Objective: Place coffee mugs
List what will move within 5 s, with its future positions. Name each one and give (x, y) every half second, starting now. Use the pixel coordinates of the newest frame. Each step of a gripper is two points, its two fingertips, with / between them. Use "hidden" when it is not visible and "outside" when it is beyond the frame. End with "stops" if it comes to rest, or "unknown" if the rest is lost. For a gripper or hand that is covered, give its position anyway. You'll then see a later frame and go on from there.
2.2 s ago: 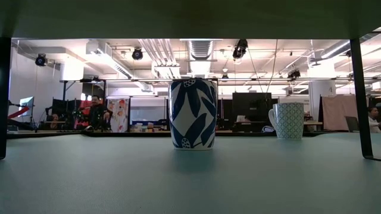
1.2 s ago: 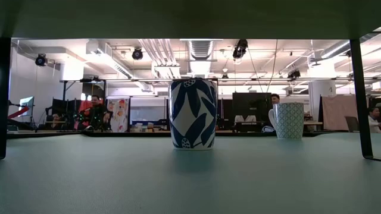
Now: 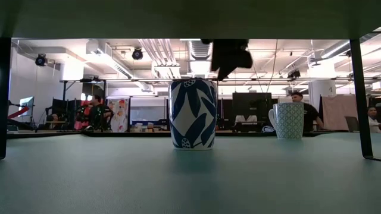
white mug with large blue leaf pattern: (193, 114) (198, 111) (207, 105) (229, 74) (238, 30) hidden hidden hidden hidden hidden hidden
black robot gripper: (220, 81)/(213, 71) (218, 84)/(213, 79) (221, 83)/(218, 81) (237, 69)/(235, 67) outside outside outside outside outside outside outside

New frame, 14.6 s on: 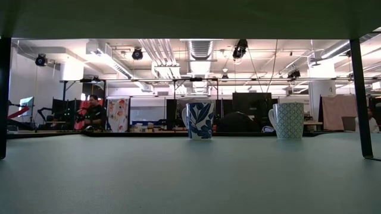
white mug with green geometric pattern: (288, 121) (288, 121) (288, 121) (288, 121) (288, 121) (288, 121) (288, 121) (285, 121) (262, 118) (238, 116) (235, 115)
black robot gripper: outside outside outside outside (252, 79)/(244, 75) (261, 88)/(253, 84) (274, 103)/(267, 100) (280, 110)/(276, 109) (269, 107)/(266, 106) (253, 104)/(250, 104) (253, 101)/(250, 100)

